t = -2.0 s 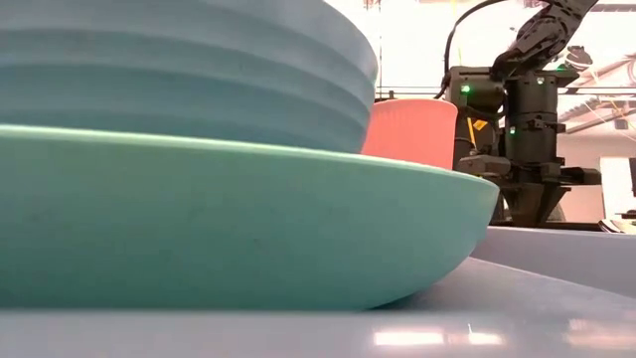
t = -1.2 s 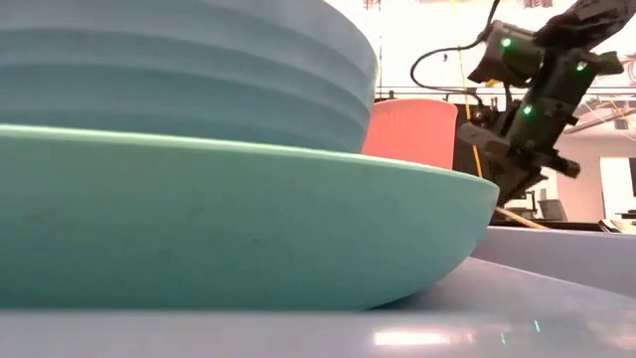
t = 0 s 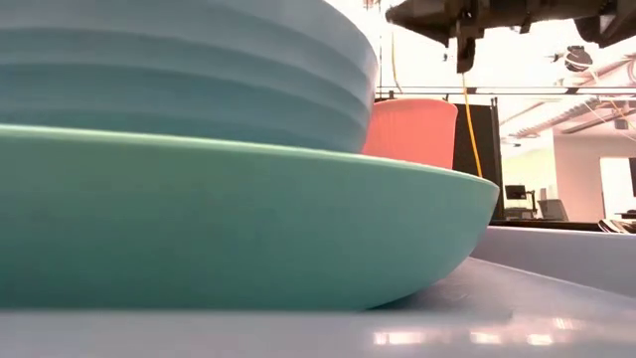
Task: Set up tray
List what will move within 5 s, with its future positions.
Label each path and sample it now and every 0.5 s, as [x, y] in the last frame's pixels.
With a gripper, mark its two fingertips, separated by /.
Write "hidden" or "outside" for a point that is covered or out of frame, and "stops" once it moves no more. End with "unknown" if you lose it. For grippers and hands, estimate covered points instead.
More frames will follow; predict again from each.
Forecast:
wooden chopstick: [394, 36] [376, 20] hidden hidden hidden hidden hidden hidden hidden hidden hidden

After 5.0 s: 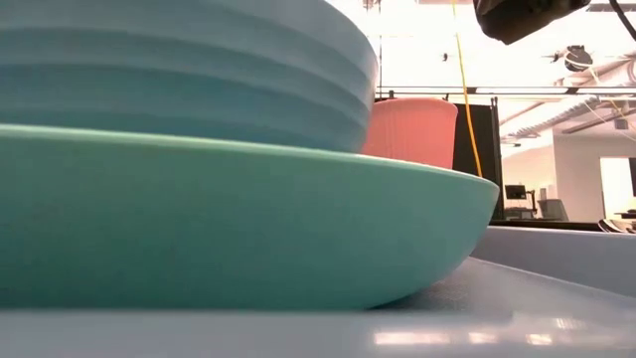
black robot gripper: outside [273, 30]/[278, 35] [248, 25]/[254, 30] [220, 52]/[227, 57] [203, 85]/[210, 89] [199, 105]/[206, 110] [199, 107]/[206, 112] [199, 107]/[206, 112] [199, 107]/[206, 112] [199, 112]/[206, 117] [199, 119]/[206, 124]

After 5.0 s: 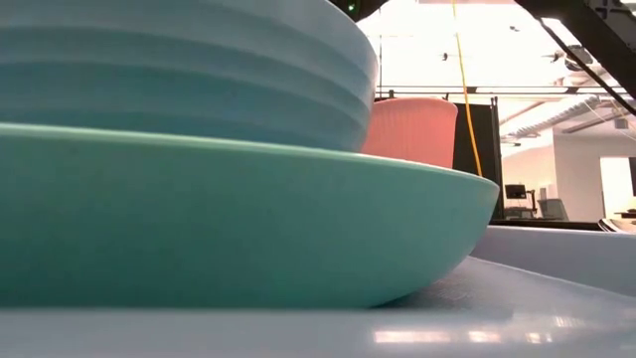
black robot gripper: [199, 119]/[206, 124] [203, 138]/[210, 142] [217, 161]/[225, 164] [223, 173]/[231, 176] [219, 191]/[227, 194] [210, 198]/[218, 201] [199, 206]/[207, 209] [189, 214]/[197, 216] [189, 214]/[197, 216] [189, 218]/[197, 220] [189, 224]/[197, 226]

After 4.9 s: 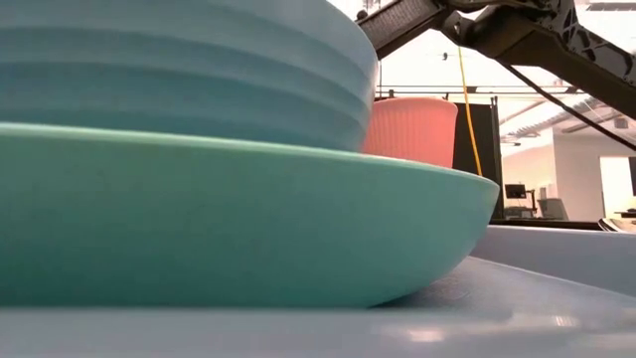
black robot gripper: [189, 224]/[197, 226] [189, 224]/[197, 226] [189, 224]/[197, 226] [189, 224]/[197, 226] [189, 224]/[197, 226] [188, 226]/[197, 228] [186, 234]/[199, 236] [184, 228]/[204, 230] [195, 186]/[215, 189] [240, 111]/[259, 114] [312, 59]/[330, 63]

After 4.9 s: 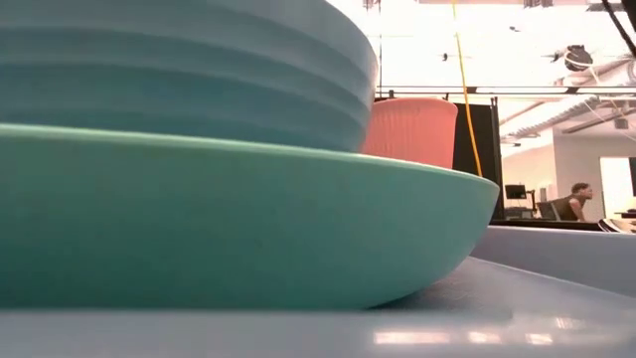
fork with pink handle: [622, 228] [622, 228] [622, 228] [622, 228] [622, 228] [622, 228] [617, 229] [613, 230] [592, 222] [558, 187] [473, 110]
black robot gripper: [293, 65]/[311, 68] [388, 39]/[403, 43] [503, 100]/[520, 99] [584, 173]/[592, 173] outside outside outside outside [570, 224]/[579, 227] [530, 181]/[539, 184] [446, 93]/[453, 98]

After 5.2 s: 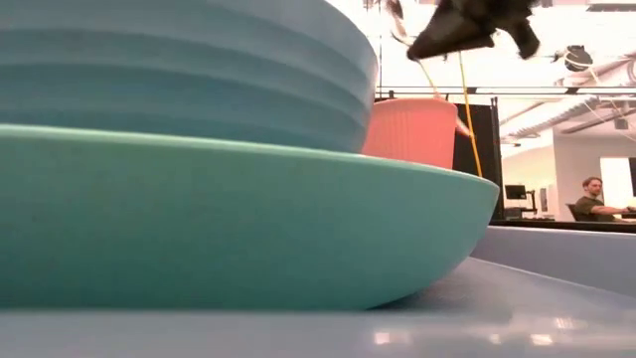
black robot gripper: [408, 54]/[414, 60] [343, 8]/[348, 15] [298, 8]/[303, 14] [263, 20]/[268, 26] [247, 24]/[252, 30] [232, 31]/[237, 37] [221, 40]/[226, 46] [214, 55]/[219, 61] [216, 68]/[221, 74] [218, 82]/[223, 88] [219, 85]/[224, 91]

